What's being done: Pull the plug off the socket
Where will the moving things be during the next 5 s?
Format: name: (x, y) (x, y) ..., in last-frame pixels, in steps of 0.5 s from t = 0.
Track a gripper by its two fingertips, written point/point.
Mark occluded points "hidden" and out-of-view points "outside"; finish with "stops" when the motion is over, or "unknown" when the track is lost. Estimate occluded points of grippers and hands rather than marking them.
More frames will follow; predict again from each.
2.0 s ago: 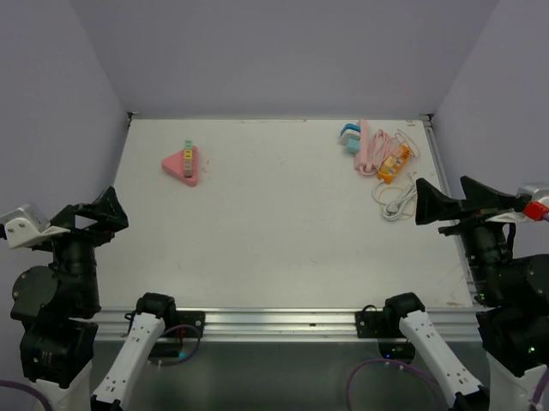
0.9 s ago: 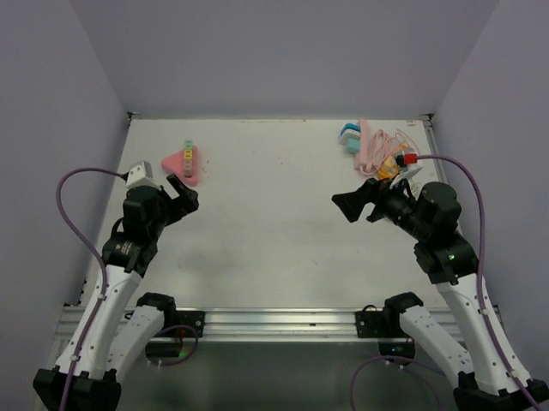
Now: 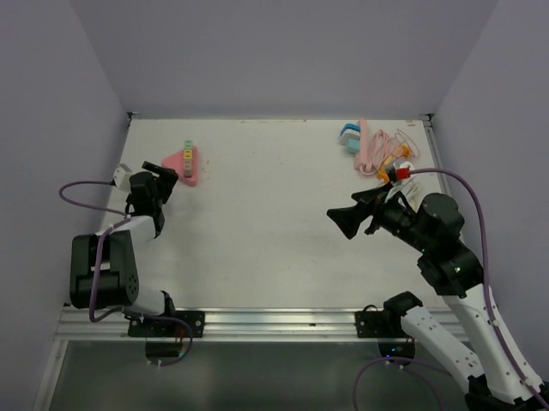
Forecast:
pink triangular socket: (182, 166) (182, 166) (182, 166) (184, 167) (194, 182) (214, 196) (221, 220) (222, 229) stops
pinkish-brown plug: (188, 170) (188, 170) (188, 170) (190, 170) (207, 182) (230, 201) (236, 226) (238, 235) (237, 236) (237, 236) (241, 238)
yellow plug: (188, 157) (188, 157) (188, 157) (190, 158) (204, 171) (228, 188) (236, 213) (237, 222) stops
green plug: (188, 146) (188, 146) (188, 146) (191, 147) (200, 160) (227, 175) (236, 200) (237, 209) stops
robot's left gripper: (160, 192)/(172, 171) (171, 182)/(180, 163) (172, 174)/(178, 158) (177, 174)/(180, 166) (190, 187)/(193, 181) (207, 198)/(212, 194) (215, 225)/(221, 222) (216, 232)/(222, 229) stops
robot's right gripper: (328, 210)/(351, 194) (325, 209)/(347, 194) (323, 208)/(345, 194) (321, 208)/(344, 195) (317, 215)/(337, 203) (293, 223)/(311, 220) (253, 234)/(272, 234) (232, 231)/(249, 232) (228, 235)/(241, 236) (231, 237)/(237, 238) (235, 237)/(240, 239)

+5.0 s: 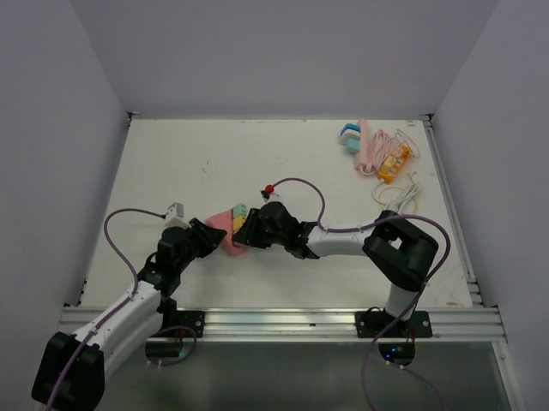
pink triangular socket: (225, 232) (231, 232) (213, 227) (215, 227) (219, 228) (223, 229) (225, 229) (225, 229) (226, 230) (229, 233) (233, 233)
pinkish-brown plug: (241, 238) (245, 238) (270, 226) (303, 206) (304, 207) (306, 206) (306, 206) (306, 206) (306, 206) (306, 206) hidden
yellow plug: (240, 223) (244, 223) (226, 218) (229, 218) (234, 220) (238, 221) (240, 222) (240, 223) (241, 223) (244, 226) (249, 226)
green plug: (239, 211) (244, 211) (222, 205) (225, 205) (232, 207) (236, 208) (239, 209) (239, 210) (239, 210) (242, 213) (247, 212)
robot's left gripper: (216, 234)/(222, 231) (221, 233)/(227, 230) (204, 231)/(211, 226) (208, 230)/(215, 226) (213, 231)/(220, 227) (216, 231)/(223, 228) (218, 231)/(225, 228) (218, 232)/(225, 229) (218, 232)/(225, 229) (219, 237)/(225, 233) (222, 237)/(229, 233)
robot's right gripper: (234, 237)/(240, 239) (240, 236)/(246, 238) (260, 233)/(265, 235) (300, 203)/(305, 205) (296, 199)/(307, 207) (313, 195)/(332, 204) (261, 221)/(281, 225) (235, 223)/(252, 227) (236, 224)/(241, 225) (240, 227)/(245, 229) (247, 227)/(251, 229)

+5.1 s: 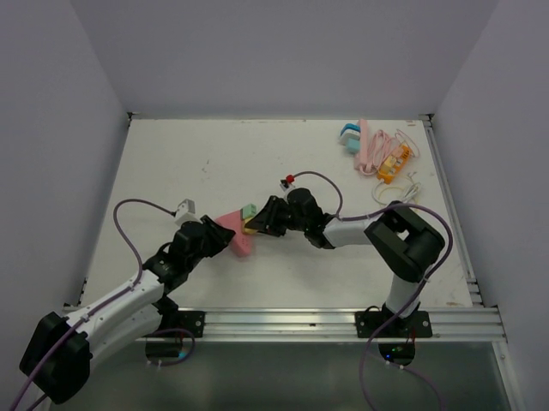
pink triangular socket: (234, 233) (212, 227) (212, 228) (218, 228) (224, 229) (228, 229) (230, 230) (232, 230) (233, 231) (233, 237) (236, 238)
yellow plug: (250, 225) (270, 222) (297, 222) (307, 219) (314, 217) (314, 217) (314, 217) hidden hidden hidden hidden
green plug: (249, 212) (219, 206) (220, 206) (229, 208) (238, 210) (243, 211) (245, 213) (246, 214) (248, 215) (246, 220) (248, 221)
robot's left gripper: (223, 236)/(230, 231) (203, 233)/(210, 228) (203, 232)/(210, 227) (210, 231)/(217, 228) (216, 231)/(224, 228) (220, 232)/(227, 229) (221, 232)/(229, 230) (223, 233)/(230, 230) (222, 234)/(236, 230) (228, 235)/(235, 232) (228, 236)/(235, 233)
robot's right gripper: (248, 225)/(252, 227) (266, 221)/(272, 223) (293, 220)/(298, 222) (308, 218)/(313, 220) (313, 205)/(330, 215) (289, 209)/(310, 215) (248, 210)/(267, 216) (241, 213)/(249, 216) (242, 216)/(247, 218) stops

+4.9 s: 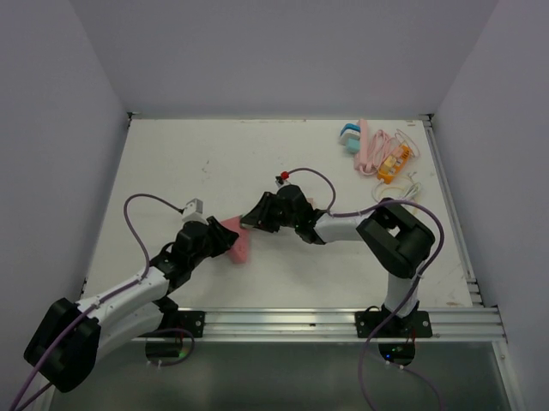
pink triangular socket: (236, 238) (238, 236) (226, 232) (220, 232) (221, 233) (223, 235) (223, 228) (210, 186) (191, 158) (175, 139) (171, 141)
green plug: (248, 222) (251, 219) (256, 213) (280, 224) (307, 237) (317, 234) stops
robot's left gripper: (228, 236)/(235, 233) (231, 235)/(238, 231) (220, 234)/(227, 230) (212, 233)/(219, 228) (215, 234)/(223, 230) (218, 235)/(225, 231) (221, 233)/(228, 230) (205, 183)/(211, 178) (182, 142)/(187, 137) (168, 145)/(180, 133) (143, 158)/(162, 140)
robot's right gripper: (243, 220)/(248, 222) (247, 218)/(252, 220) (251, 213)/(255, 215) (268, 211)/(272, 213) (304, 237)/(309, 239) (306, 224)/(319, 232) (328, 213)/(352, 219) (331, 216)/(356, 217) (328, 220)/(351, 219) (328, 220)/(351, 219) (335, 218)/(360, 219)

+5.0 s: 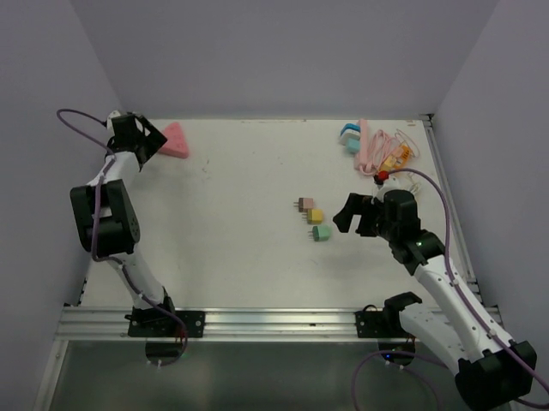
pink power strip with cord: (364, 146) (364, 146) (364, 146) (363, 146) (362, 146) (355, 146) (329, 147) (303, 158) (293, 163) (293, 164) (286, 166)
blue plug: (350, 129) (350, 129) (350, 129) (349, 129) (347, 129) (339, 130) (311, 133) (285, 145) (275, 151) (276, 152) (269, 155)
white plug: (349, 137) (349, 137) (349, 137) (349, 137) (347, 137) (340, 138) (313, 140) (286, 153) (277, 158) (277, 159) (269, 162)
teal plug: (353, 146) (353, 146) (353, 146) (352, 146) (350, 147) (343, 147) (319, 148) (292, 161) (282, 167) (282, 169) (275, 171)
robot's left gripper: (143, 158)/(162, 140) (157, 168)/(184, 155) (168, 203)/(195, 195) stops
robot's right gripper: (335, 218)/(360, 219) (348, 190)/(376, 198) (348, 157)/(367, 162) (354, 147)/(368, 151) (352, 155)/(364, 158) (350, 158)/(357, 159) (326, 153)/(332, 154) (283, 168)/(289, 168) (286, 173)/(302, 175) (310, 150)/(333, 157) (316, 165)/(337, 171)

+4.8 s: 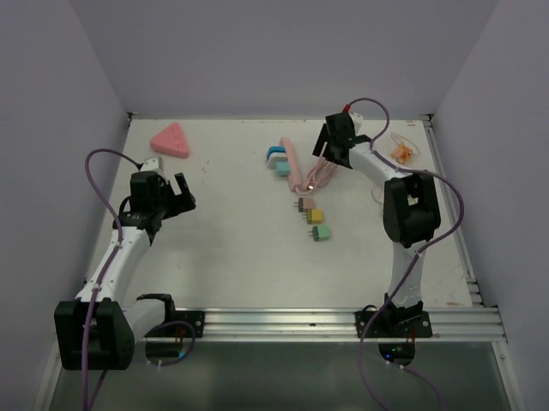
pink power strip with cord: (293, 164) (278, 169) (261, 176) (233, 225) (241, 245) (240, 244) (239, 243) (245, 238) (260, 231) stops
blue plug: (276, 152) (260, 157) (243, 165) (211, 223) (218, 245) (217, 244) (216, 243) (224, 235) (242, 221) stops
white plug: (277, 159) (261, 165) (244, 173) (216, 229) (224, 251) (223, 250) (222, 249) (229, 242) (245, 228) stops
teal plug: (282, 169) (266, 174) (249, 182) (226, 236) (235, 257) (234, 256) (234, 255) (239, 249) (252, 239) stops
robot's left gripper: (166, 207)/(193, 199) (166, 207)/(193, 199) (166, 207)/(193, 199) (166, 207)/(193, 199) (170, 201)/(197, 194) (176, 213)/(202, 206) (182, 230)/(206, 221) (192, 237)/(213, 226) (223, 241)/(242, 232) (238, 242)/(254, 234) (243, 242)/(255, 234)
robot's right gripper: (320, 153)/(342, 161) (315, 166)/(325, 169) (277, 174)/(280, 174) (252, 213)/(254, 213) (256, 238)/(271, 232) (251, 250)/(264, 240) (249, 262)/(255, 256) (255, 255)/(261, 252) (261, 249)/(267, 248) stops

